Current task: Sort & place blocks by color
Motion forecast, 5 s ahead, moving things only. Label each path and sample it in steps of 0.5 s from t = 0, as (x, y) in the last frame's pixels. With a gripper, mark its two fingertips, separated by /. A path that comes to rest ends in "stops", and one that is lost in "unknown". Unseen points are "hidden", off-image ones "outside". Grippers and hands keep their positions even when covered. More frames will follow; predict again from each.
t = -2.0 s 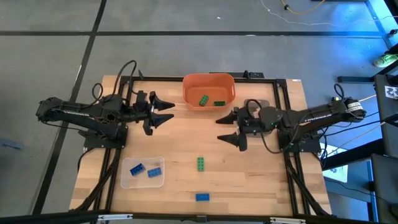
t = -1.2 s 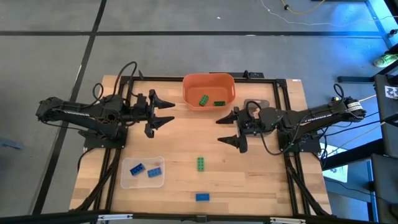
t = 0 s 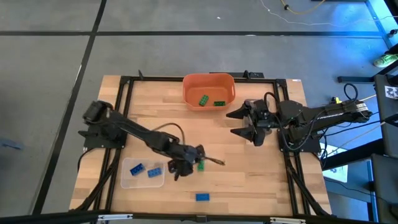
green toy brick: (200, 164) (200, 164) (200, 164) (199, 164) (198, 164) (194, 152) (187, 126) (179, 116) (178, 117) (187, 113) (200, 103)
robot's left gripper: (201, 163)/(192, 168) (208, 165)/(199, 168) (204, 164)/(194, 167) (206, 164)/(196, 166) (203, 164)/(197, 166) (187, 152)/(184, 156) (189, 122)/(188, 127) (179, 119)/(178, 124) (178, 119)/(178, 124) (180, 116)/(180, 121) (200, 106)/(202, 110)

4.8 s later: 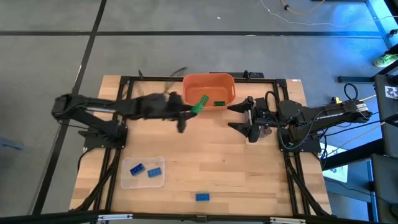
green toy brick: (197, 108) (204, 96) hidden hidden (193, 98) stops
robot's left gripper: (195, 109)/(196, 114) (202, 97)/(204, 101) (197, 92)/(202, 99) (199, 88)/(204, 96) (188, 103)/(190, 116) (183, 118)/(183, 131) stops
robot's right gripper: (228, 123)/(228, 108) (228, 123)/(228, 108) (228, 123)/(227, 108) (228, 123)/(227, 108) (228, 123)/(227, 108) (228, 123)/(227, 108) (222, 143)/(221, 126) (213, 185)/(209, 167) (208, 203)/(204, 184) (206, 209)/(205, 190) (206, 202)/(206, 190)

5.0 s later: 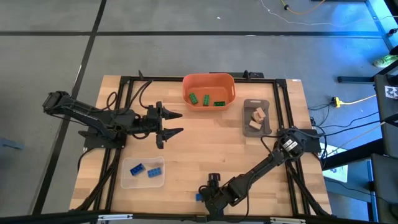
blue toy brick: (202, 197) (202, 197) (202, 197) (214, 188) (216, 170) (203, 149) (197, 142) (196, 145) (195, 147) stops
robot's left gripper: (183, 116)/(184, 129) (183, 116)/(184, 129) (183, 116)/(184, 129) (182, 114)/(184, 126) (183, 118)/(183, 130) (184, 121)/(183, 134) (192, 134)/(190, 148) (197, 139)/(195, 152) (197, 142)/(195, 155) (197, 144)/(195, 155) (196, 146)/(195, 152)
robot's right gripper: (206, 202)/(206, 190) (207, 202)/(206, 192) (206, 200)/(206, 193) (220, 188)/(220, 182) (223, 178)/(224, 173) (202, 153)/(203, 148) (200, 149)/(201, 143) (201, 151)/(202, 145) (197, 153)/(199, 148) (197, 153)/(199, 148) (198, 157)/(199, 150)

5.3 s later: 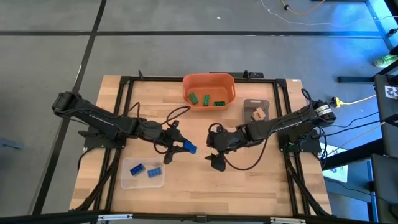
blue toy brick: (190, 147) (175, 136) (167, 129) (165, 131) (159, 148) (148, 172) (141, 187) (141, 184) (142, 180) stops
robot's left gripper: (191, 145)/(191, 150) (178, 133)/(178, 139) (166, 125)/(165, 130) (166, 128)/(165, 133) (165, 145)/(163, 150) (150, 171)/(147, 177) (145, 188)/(142, 194) (145, 183)/(141, 189) (145, 171)/(141, 180) (144, 169)/(140, 178) (149, 121)/(149, 128)
robot's right gripper: (204, 159)/(206, 148) (222, 160)/(225, 150) (217, 155)/(219, 146) stops

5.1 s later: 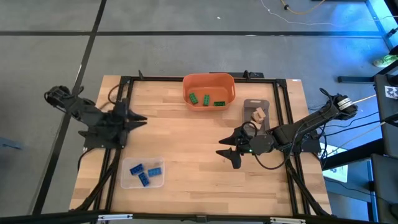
robot's left gripper: (148, 120)/(148, 123) (150, 122)/(150, 122) (154, 120)/(154, 120) (157, 123)/(157, 123) (159, 126)/(159, 126) stops
robot's right gripper: (216, 152)/(219, 142) (216, 152)/(219, 142) (216, 152)/(219, 143) (216, 152)/(219, 143) (216, 152)/(219, 143) (216, 151)/(219, 143) (228, 139)/(228, 138) (245, 134)/(245, 134) (252, 131)/(252, 131) (254, 128)/(254, 128) (249, 126)/(249, 126)

